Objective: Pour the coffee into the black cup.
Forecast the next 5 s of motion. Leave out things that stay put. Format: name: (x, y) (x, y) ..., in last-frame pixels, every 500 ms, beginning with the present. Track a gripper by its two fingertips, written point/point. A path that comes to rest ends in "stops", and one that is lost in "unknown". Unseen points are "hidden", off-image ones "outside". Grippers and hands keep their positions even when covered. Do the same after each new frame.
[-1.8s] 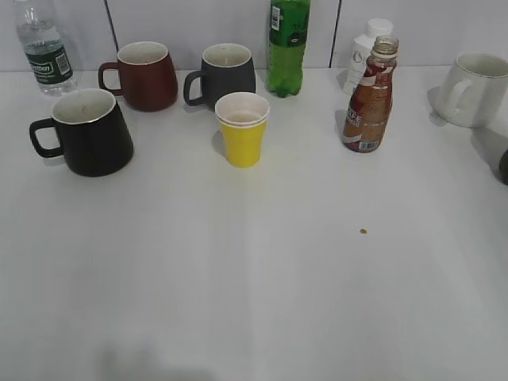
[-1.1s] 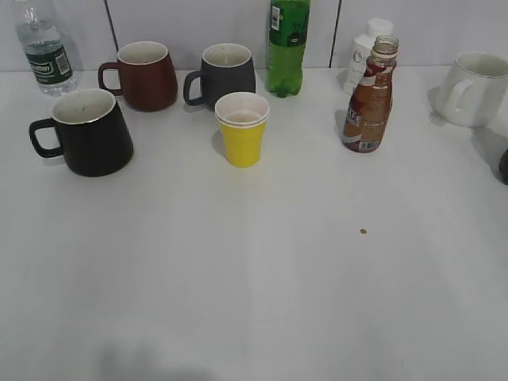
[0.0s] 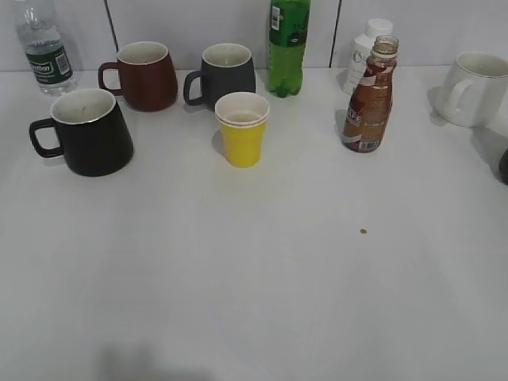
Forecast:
robot's left gripper: outside outside outside outside/(20, 142) (2, 142)/(36, 141) (15, 137)/(47, 136) (15, 141)/(47, 139) (21, 131)/(52, 129) (24, 135)/(54, 134) (28, 130)/(58, 131) (33, 128)/(62, 130)

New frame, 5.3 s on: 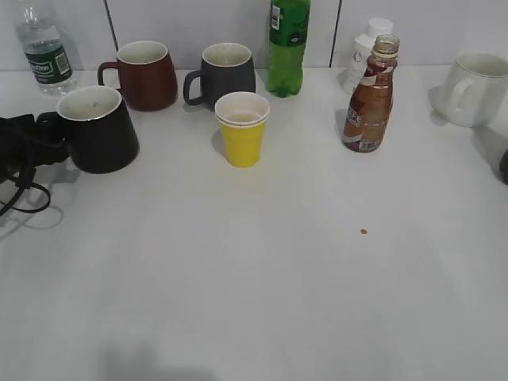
black mug: (94, 129) (107, 128) (112, 134) (110, 105) (125, 99) (154, 122) (161, 132) (164, 140) stops
robot's left gripper: (36, 120)/(65, 122) (73, 115)/(83, 117) (83, 115)/(86, 116) (81, 70)/(83, 70) (107, 69)/(109, 71) (145, 87)/(147, 88) (153, 104)/(155, 105) stops
robot's right gripper: outside outside outside outside outside outside outside outside outside (412, 136)/(457, 123) (366, 133)/(405, 123)

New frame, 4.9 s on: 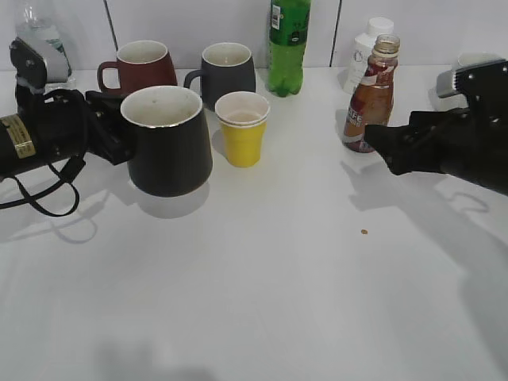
black mug: (164, 140) (164, 140) (163, 139) (163, 139) (193, 146) (231, 149) (281, 145) (331, 140) (344, 145) (357, 150) (357, 143)
brown coffee bottle: (370, 98) (370, 98) (371, 98) (372, 97) (384, 70) (397, 47) (412, 33) (426, 20) (432, 25) stops
robot's left gripper: (155, 105)/(157, 106) (155, 105)/(157, 107) (154, 105)/(156, 106) (154, 104)/(156, 106) (162, 110)/(164, 111) (231, 100)/(233, 101) (300, 88)/(302, 90) (325, 91)/(327, 93) (335, 93)/(337, 95) (349, 97)/(352, 100) (347, 92)/(350, 94)
robot's right gripper: (370, 133)/(410, 121) (352, 127)/(389, 119) (339, 116)/(371, 106) (339, 111)/(367, 103) (343, 107)/(372, 96) (368, 73)/(400, 48) (383, 46)/outside (390, 42)/outside (394, 44)/outside stops

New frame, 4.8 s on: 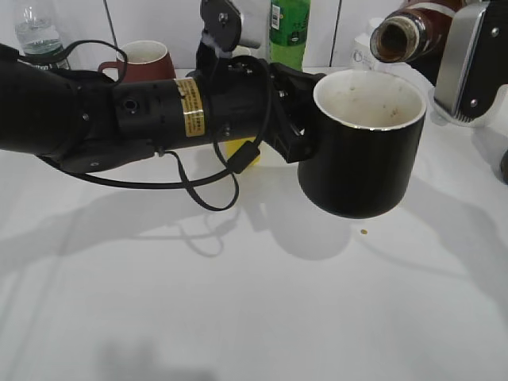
black mug: (357, 143) (357, 144) (356, 153) (355, 158) stops
robot's left gripper: (347, 91)/(349, 93) (347, 92)/(350, 94) (348, 98)/(350, 100) (348, 104)/(350, 106) stops

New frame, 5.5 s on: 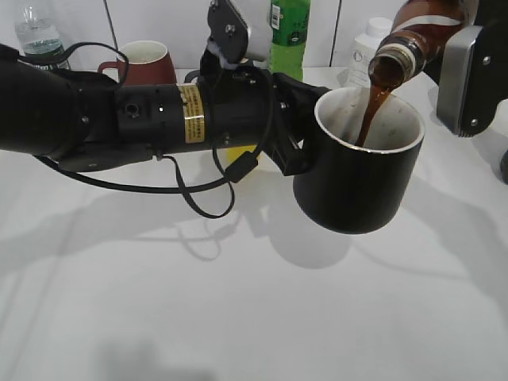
black mug: (354, 159) (354, 160) (354, 160) (353, 147) (347, 134) (218, 97) (117, 80) (78, 96) (82, 112) (89, 122) (92, 124)
brown coffee bottle: (427, 32) (426, 34) (427, 36) (426, 26) (418, 16) (413, 20) stops
robot's left gripper: (348, 105)/(350, 107) (348, 105)/(350, 108) (347, 106)/(349, 108) (346, 104)/(348, 106) (335, 84)/(337, 86) (225, 46)/(227, 47) (88, 47)/(91, 48) (43, 63)/(45, 64) (46, 94)/(49, 94) (55, 105)/(57, 105) (58, 106)/(61, 106)
robot's right gripper: (401, 42)/outside (402, 41)/outside (402, 40)/outside (391, 38)/outside (369, 41)/outside (368, 33)/(402, 5) stops

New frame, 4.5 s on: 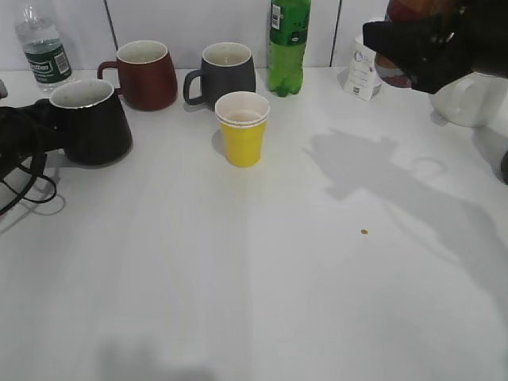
brown coffee bottle: (410, 21) (410, 21) (413, 17) (427, 35) (401, 71) (382, 98) stops
robot's left gripper: (55, 105)/(57, 105) (58, 106)/(61, 106) (49, 114)/(67, 116) (33, 119)/(52, 120) (15, 97)/(35, 99) (12, 90)/(33, 92) (12, 90)/(33, 93) (14, 103)/(46, 109) (22, 139)/(60, 144) (41, 187)/(83, 187) (0, 151)/(50, 146)
robot's right gripper: (369, 32)/(403, 4) (369, 32)/(403, 4) (371, 26)/(405, 1) (384, 44)/(420, 29) (360, 102)/(391, 96) (350, 112)/(379, 105) (348, 117)/(383, 108) (355, 125)/(390, 116) (367, 137)/(404, 129) (394, 124)/(435, 118) (416, 138)/(465, 128)

